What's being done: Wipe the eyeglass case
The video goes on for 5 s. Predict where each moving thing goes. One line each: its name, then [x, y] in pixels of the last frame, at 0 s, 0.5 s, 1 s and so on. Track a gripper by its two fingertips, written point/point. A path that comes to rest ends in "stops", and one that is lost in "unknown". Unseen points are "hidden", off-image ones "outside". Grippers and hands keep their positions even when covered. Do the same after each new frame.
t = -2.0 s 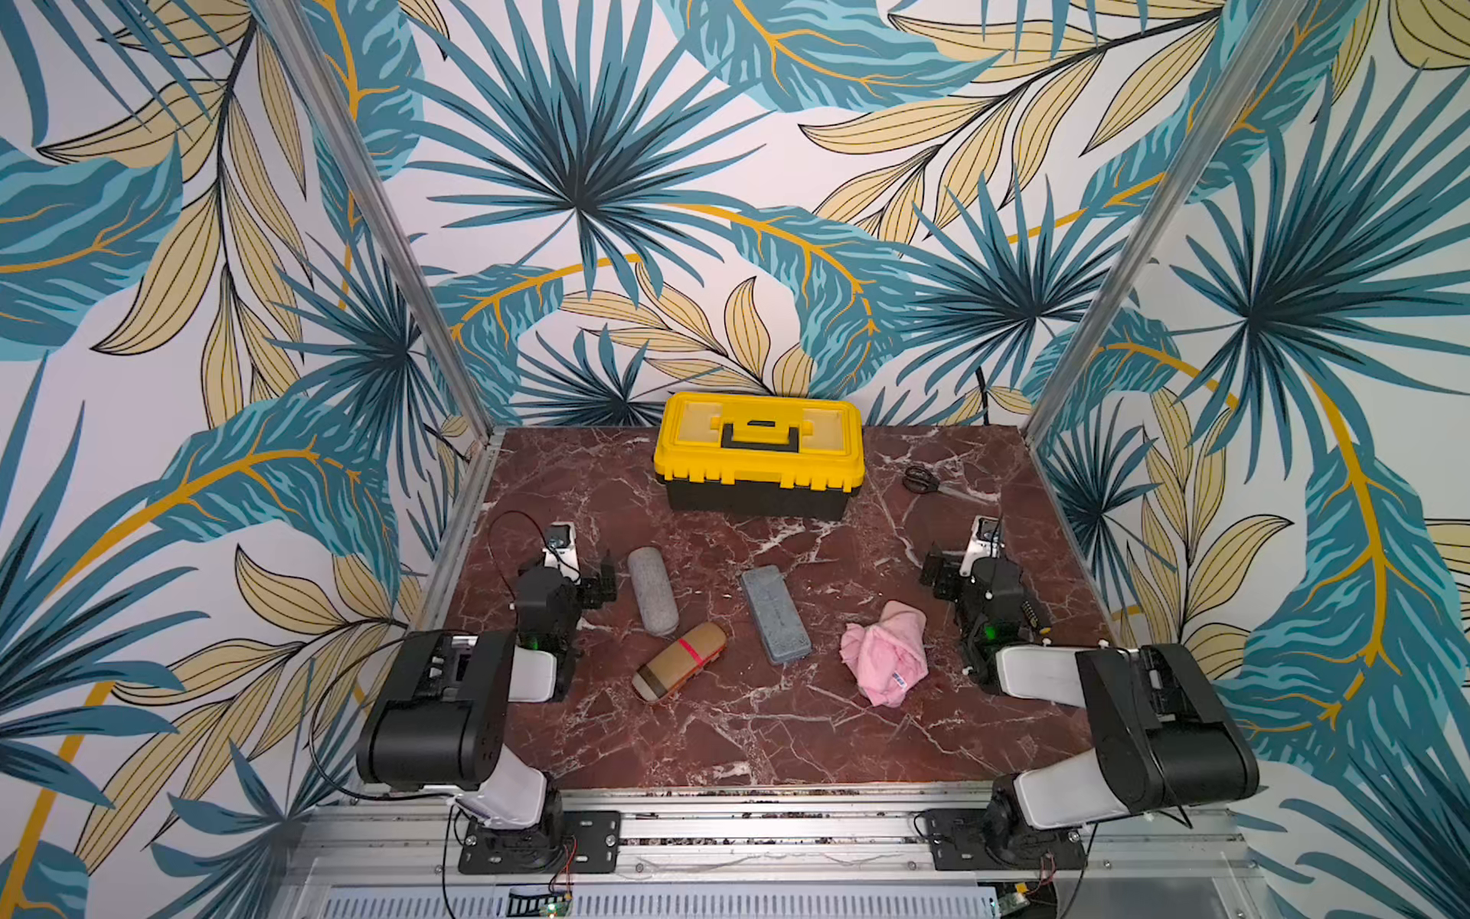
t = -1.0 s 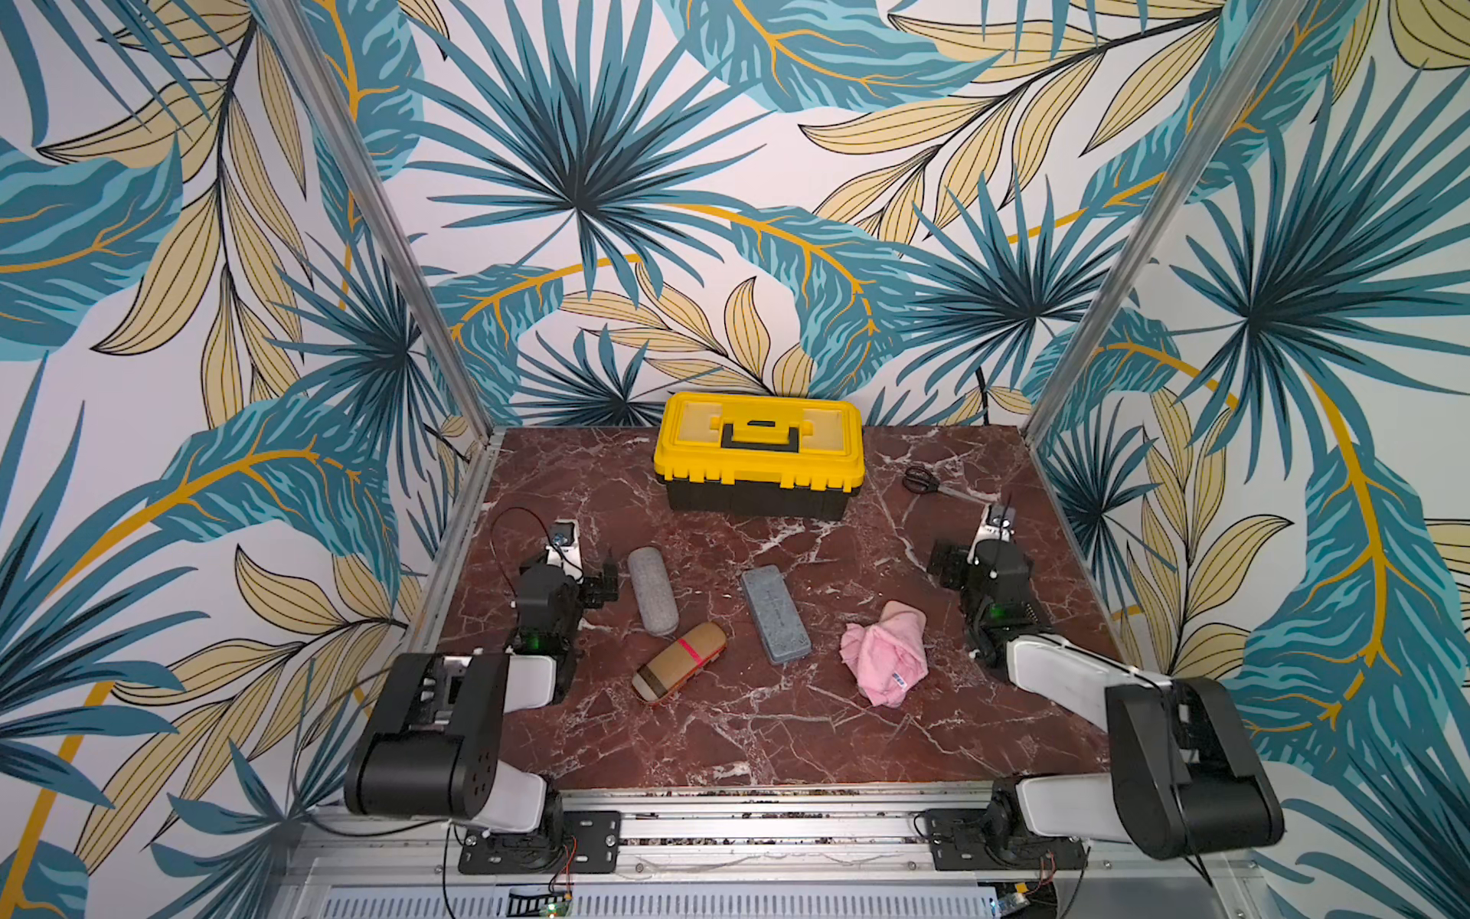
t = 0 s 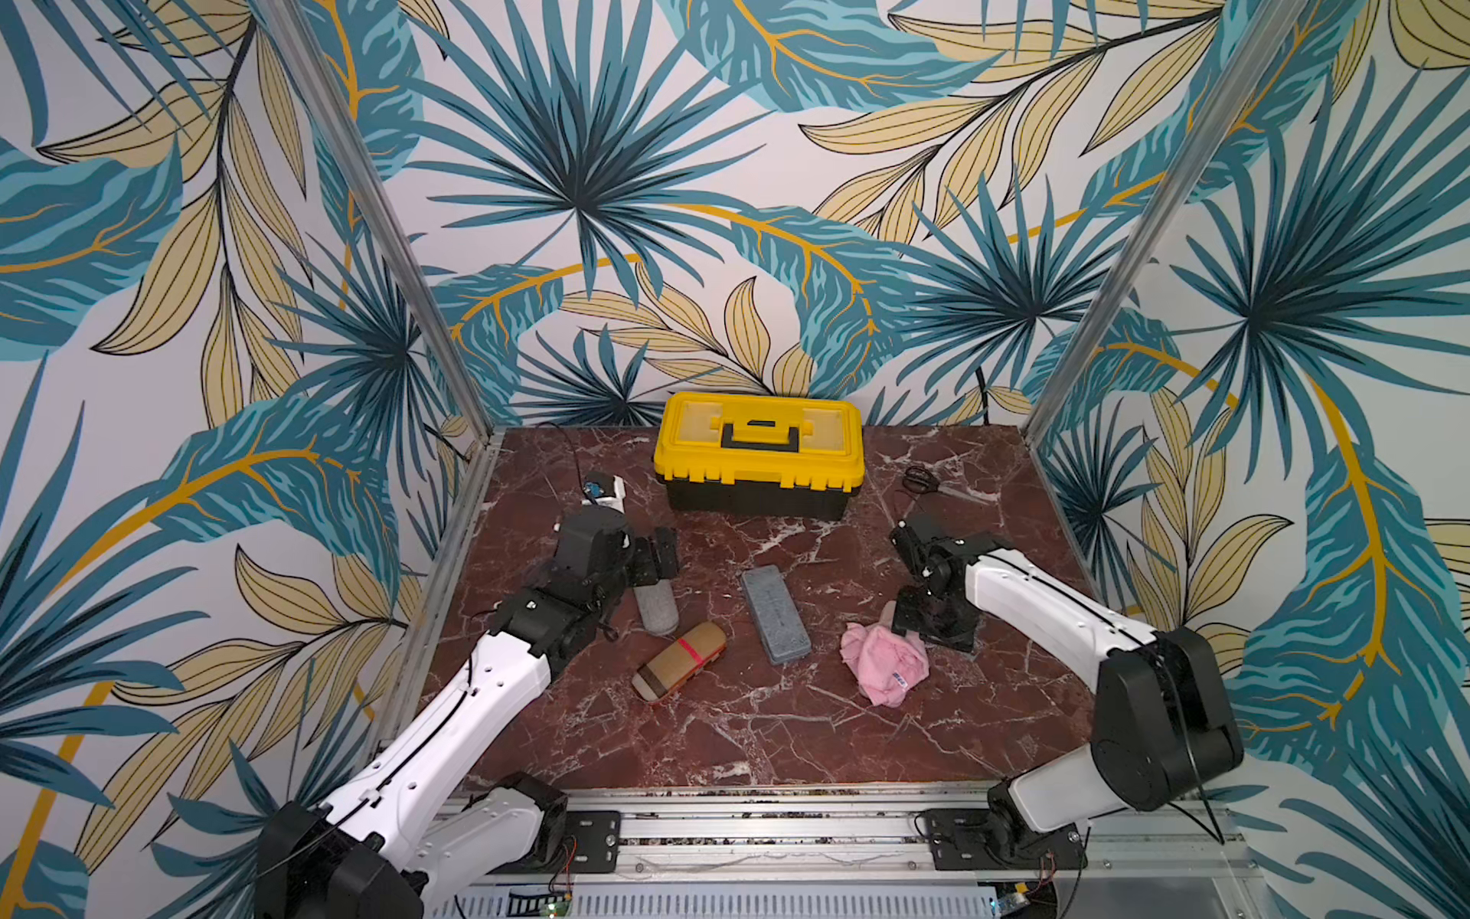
pink cloth: [884, 655] [884, 657] [884, 658] [896, 652] [938, 622] [981, 593] stops
brown case with red stripe: [682, 659] [682, 659] [682, 659] [682, 659] [682, 659] [682, 659] [682, 659] [681, 661] [678, 666] [641, 655] [639, 650]
robot's left gripper: [614, 540]/[675, 533] [641, 554]/[702, 554] [654, 561]/[708, 562] [684, 572]/[734, 571] [688, 565]/[737, 562] [694, 579]/[741, 577] [694, 594]/[742, 593] [667, 655]/[725, 663] [650, 658]/[703, 671] [603, 628]/[652, 628] [604, 593]/[661, 592]
robot's right gripper: [906, 632]/[948, 642] [953, 574]/[954, 574] [910, 617]/[962, 633] [908, 629]/[912, 630] [986, 541]/[991, 543] [982, 565]/[1015, 573] [964, 574]/[1015, 586] [875, 638]/[926, 644] [859, 656]/[910, 664] [860, 658]/[907, 663] [836, 638]/[885, 639]

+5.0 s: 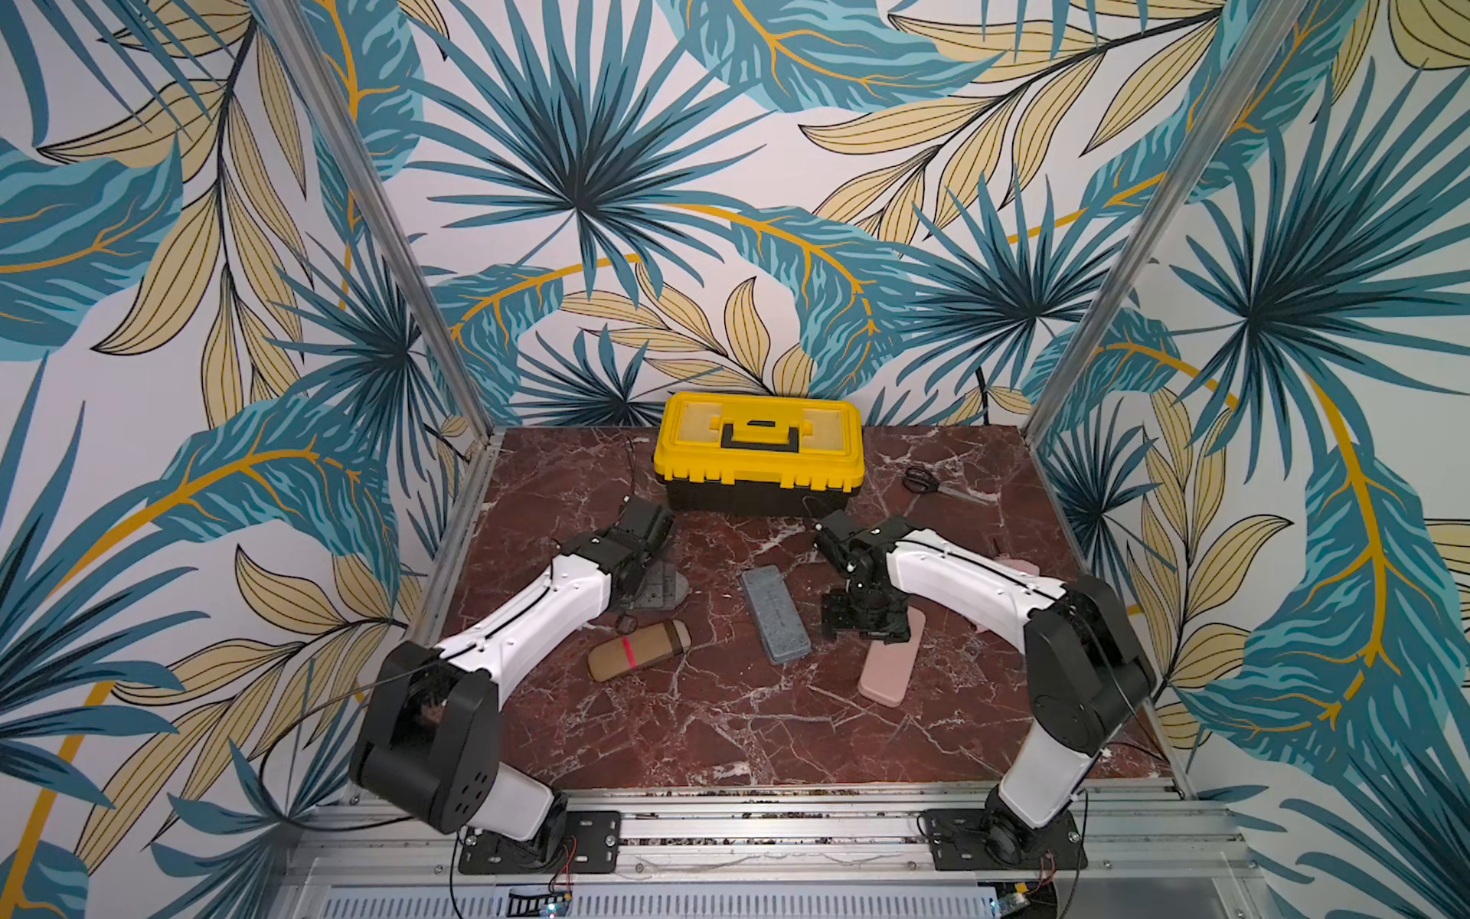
pink cloth: [985, 597] [985, 597] [985, 597] [985, 597] [990, 600] [957, 625] [969, 654] [975, 660] [959, 640] stops
pink eyeglass case: [891, 657] [867, 651] [843, 646] stops
blue-grey rectangular case: [776, 613] [776, 613] [776, 613] [776, 613] [776, 613] [773, 613] [772, 613] [772, 613] [772, 613] [763, 613] [745, 613]
robot's left gripper: [604, 593]/[661, 592] [707, 574]/[767, 589] [716, 537]/[776, 550] [790, 587]/[840, 606] [816, 606]/[865, 624] [836, 631]/[892, 653] [832, 632]/[886, 655] [842, 623]/[894, 647] [814, 638]/[871, 660] [798, 623]/[853, 636] [804, 634]/[861, 653]
robot's right gripper: [836, 638]/[885, 639] [858, 639]/[911, 655] [824, 612]/[872, 638] [959, 562]/[1018, 583] [974, 589]/[991, 594] [956, 583]/[960, 586] [961, 635]/[1008, 669] [973, 652]/[998, 665] [969, 622]/[977, 628] [960, 627]/[967, 632] [957, 627]/[964, 632]

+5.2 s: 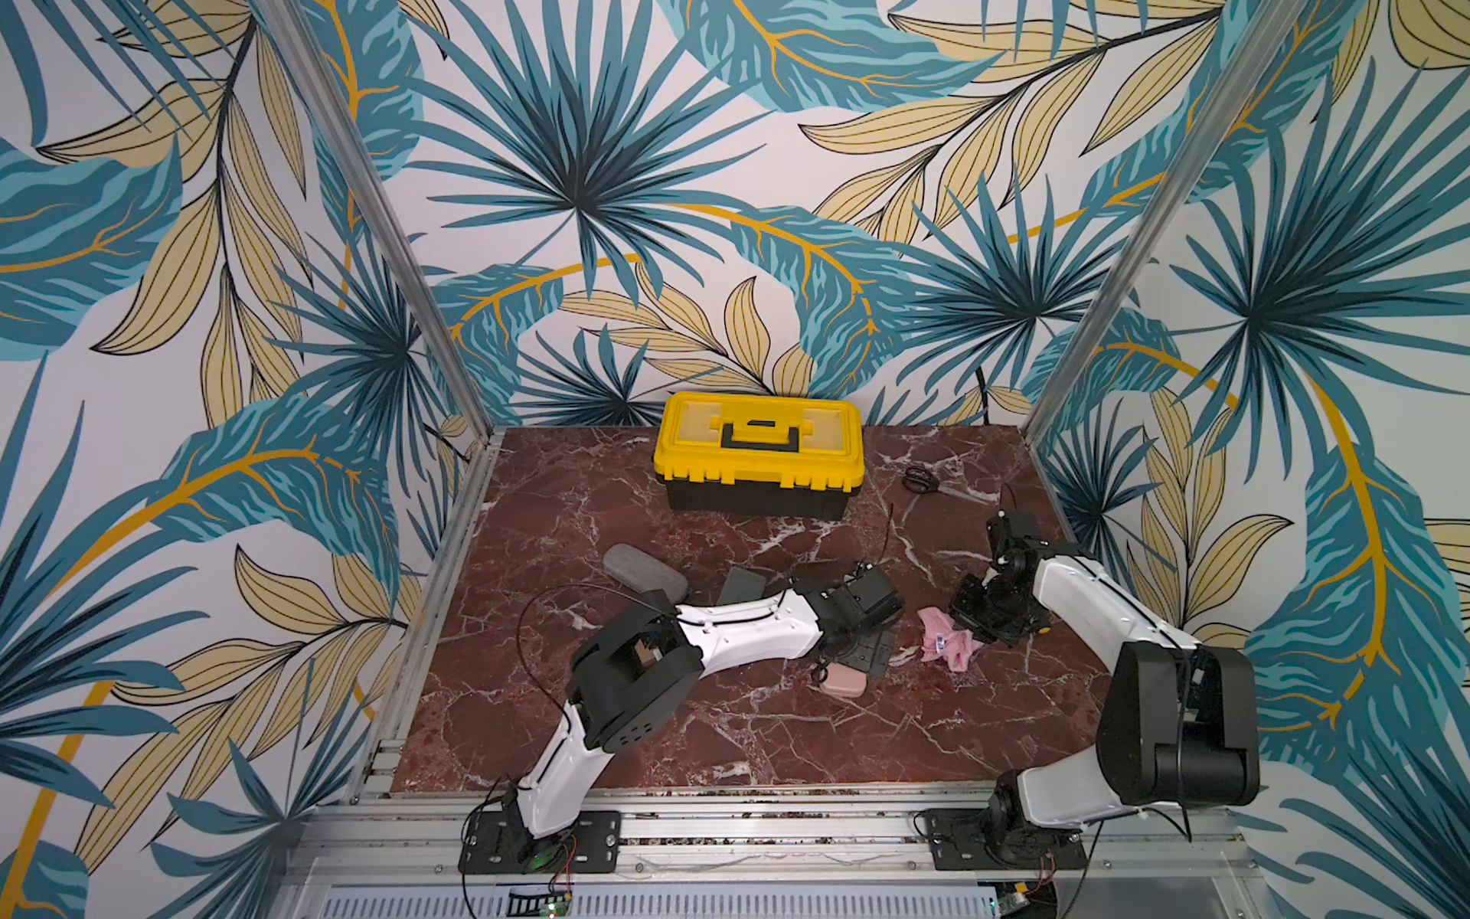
pink cloth: [949, 639] [950, 639] [953, 639] [941, 635] [900, 628] [858, 630] [849, 622] [875, 601] [891, 594] [883, 618] [874, 630]
pink eyeglass case: [848, 646] [836, 635] [836, 623] [835, 622] [833, 621] [823, 624] [820, 629] [834, 618] [842, 609] [836, 620] [834, 635]
robot's left gripper: [820, 635]/[877, 655] [810, 614]/[845, 637] [832, 595]/[861, 643] [816, 594]/[854, 642] [789, 595]/[827, 641] [785, 613]/[817, 654] [804, 615]/[824, 644] [802, 604]/[834, 653] [815, 605]/[839, 647] [813, 611]/[833, 647] [803, 642]/[825, 679]
robot's right gripper: [956, 627]/[964, 633] [957, 625]/[964, 630] [966, 625]/[973, 630] [956, 613]/[963, 617] [908, 614]/[915, 617] [853, 613]/[860, 616] [887, 593]/[894, 595] [895, 580]/[902, 583] [902, 582]/[909, 584] [905, 593]/[912, 596] [849, 640]/[855, 643]

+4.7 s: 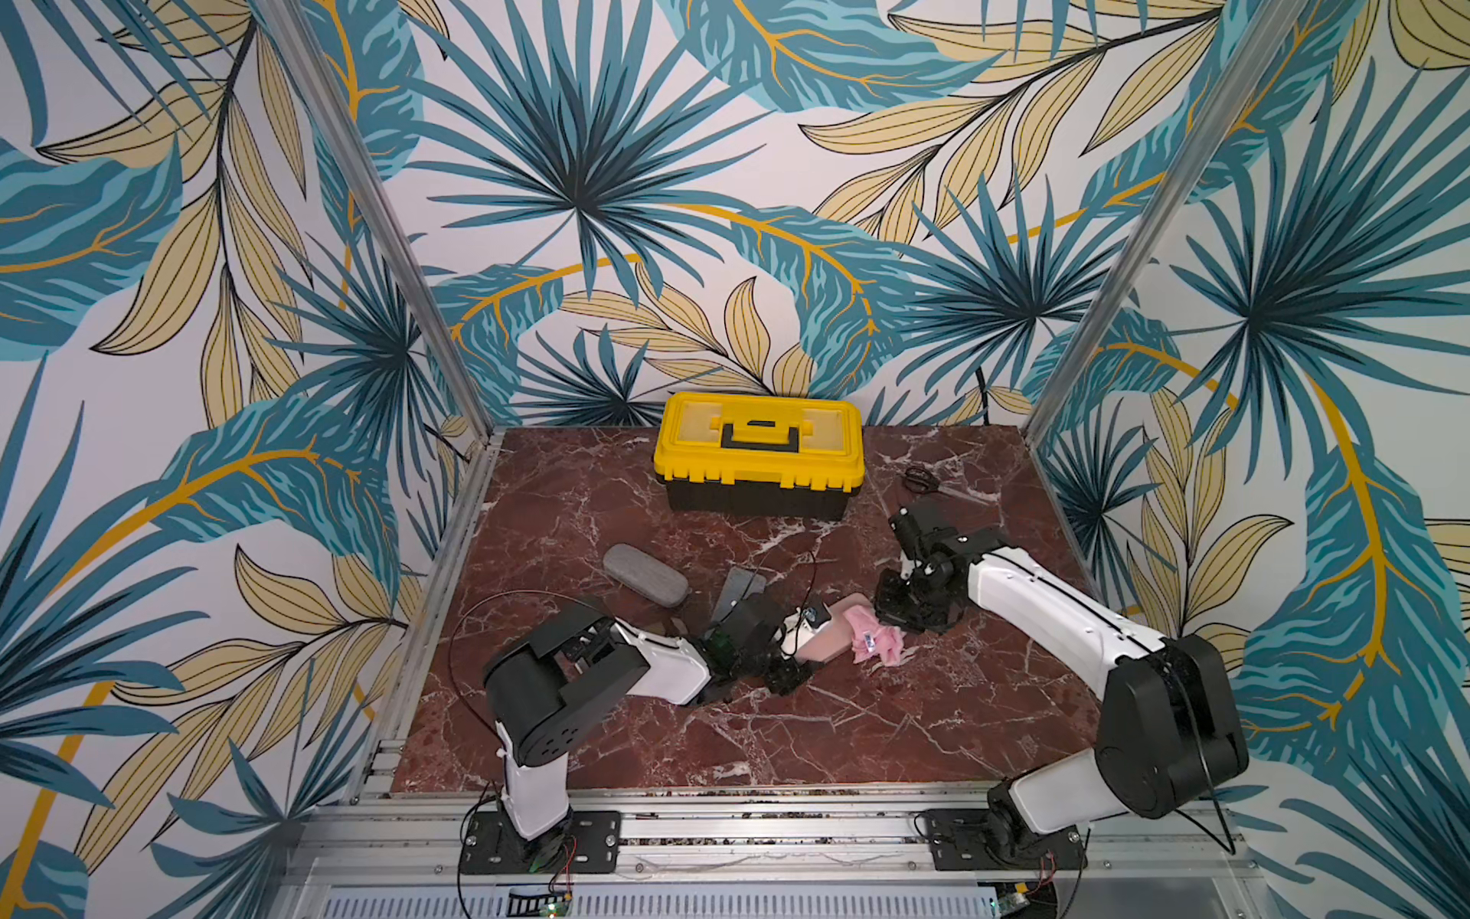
pink cloth: [875, 636] [873, 624] [876, 613] [860, 648] [828, 605] [877, 616] [867, 648] [865, 631] [881, 594] [876, 627] [870, 647]
pink eyeglass case: [831, 630] [837, 640] [838, 643] [831, 643] [848, 651] [856, 658] [843, 646] [842, 644] [844, 639] [841, 634] [837, 627]
robot's left gripper: [800, 631]/[821, 667] [802, 644]/[825, 681] [802, 647]/[824, 684] [802, 647]/[825, 684] [808, 649]/[830, 687] [811, 657]/[835, 695] [802, 645]/[828, 679] [801, 644]/[827, 678] [801, 644]/[828, 678] stops
robot's right gripper: [882, 621]/[889, 623] [899, 610]/[907, 611] [861, 610]/[868, 611] [847, 643]/[854, 644] [818, 596]/[825, 595] [881, 607]/[888, 607] [882, 633]/[889, 635] [846, 644]/[853, 646] [871, 576]/[877, 576] [896, 635]/[902, 637] [851, 656]/[857, 659]

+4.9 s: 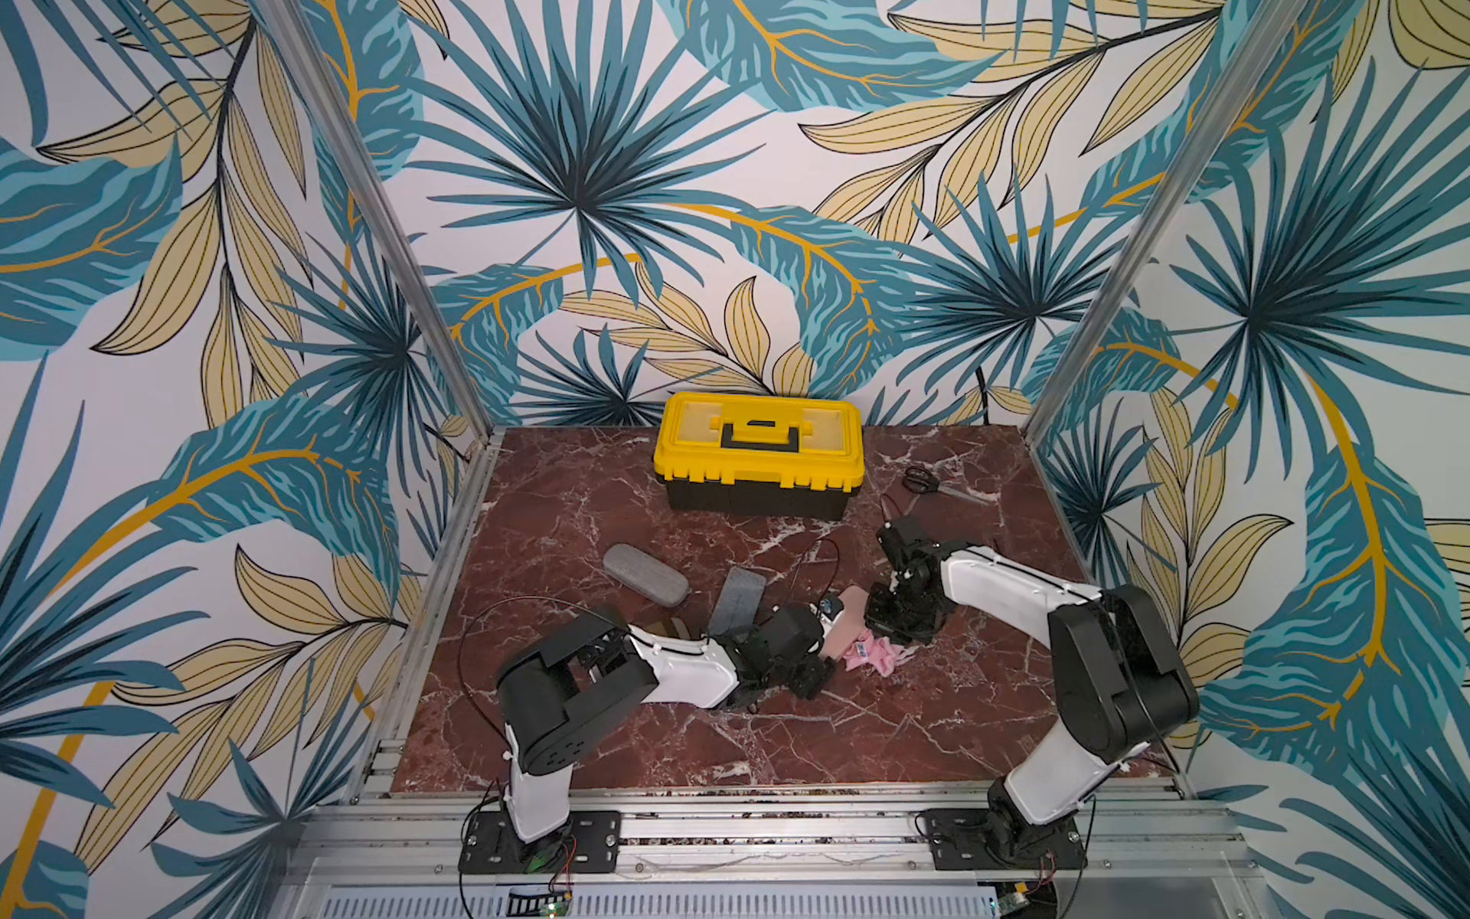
pink cloth: [873, 650] [864, 639] [880, 617] [897, 605] [898, 616] [878, 582] [902, 606] [912, 657] [910, 652] [884, 651] [887, 648]
robot's left gripper: [803, 639]/[833, 668] [798, 631]/[829, 659] [801, 634]/[831, 663] [801, 634]/[831, 664] [807, 652]/[848, 692] [862, 654]/[907, 694] [806, 574]/[853, 613] [824, 598]/[856, 638] [818, 629]/[847, 675] stops
robot's right gripper: [872, 636]/[878, 639] [863, 618]/[870, 621] [854, 622]/[861, 624] [912, 580]/[919, 581] [904, 607]/[911, 608] [851, 568]/[858, 569] [914, 577]/[921, 579] [917, 646]/[924, 648] [913, 633]/[919, 635] [916, 624]/[923, 627] [870, 641]/[876, 643]

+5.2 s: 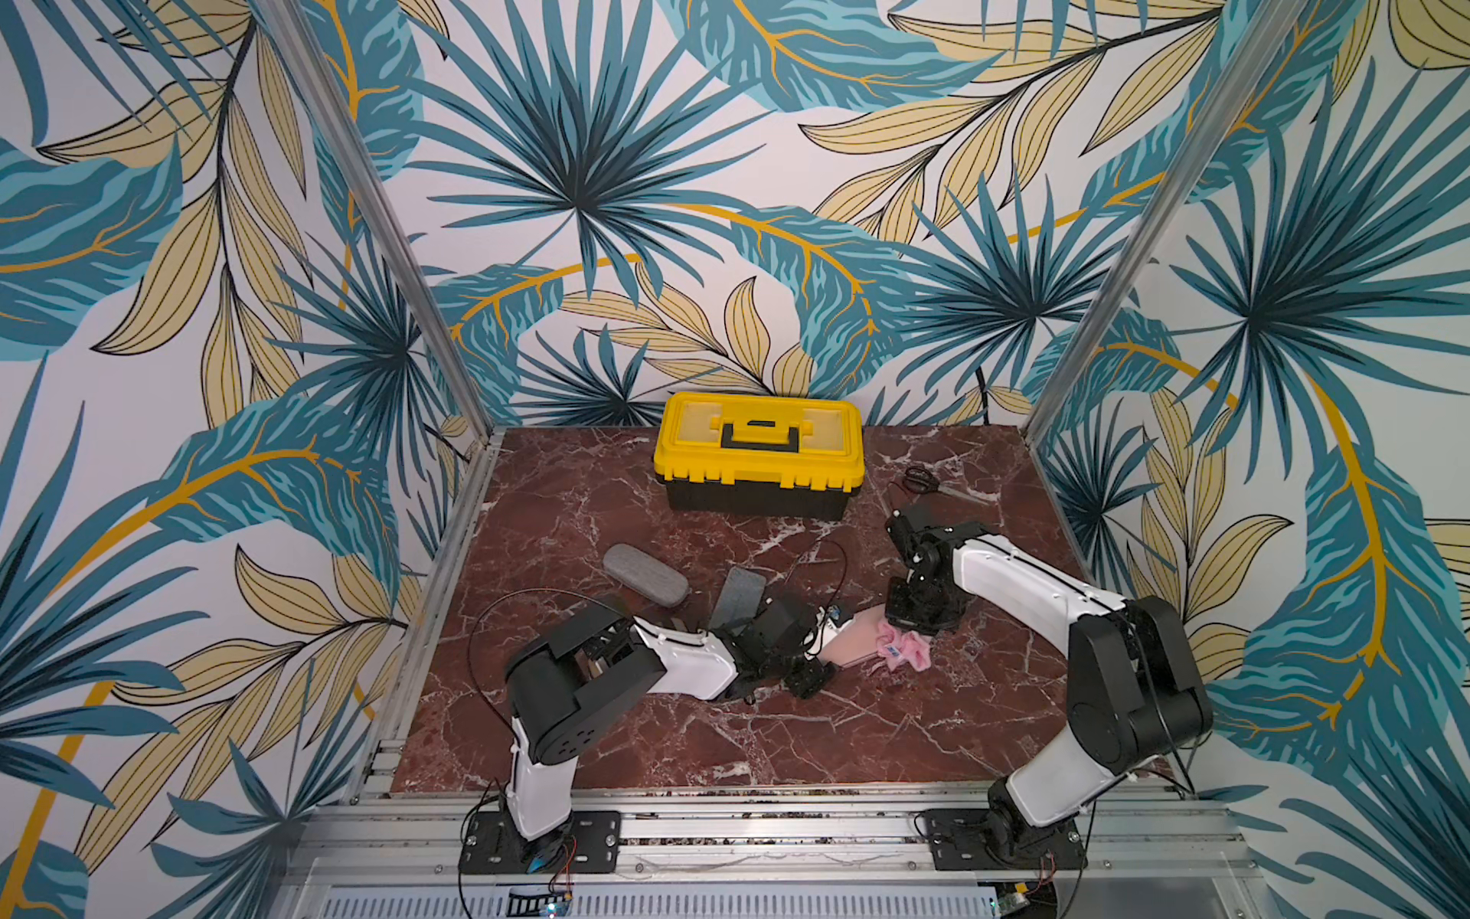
pink cloth: [903, 646] [859, 646] [868, 634] [834, 616] [813, 611] [870, 615] [897, 625] [911, 628] [873, 666] [895, 640] [884, 647]
robot's right gripper: [906, 628]/[914, 630] [857, 627]/[863, 629] [861, 616]/[868, 617] [886, 590]/[893, 590] [823, 620]/[829, 621] [822, 625]/[828, 626] [881, 604]/[888, 605] [906, 621]/[913, 624] [861, 662]/[868, 665] [888, 624]/[894, 627] [856, 657]/[862, 660]

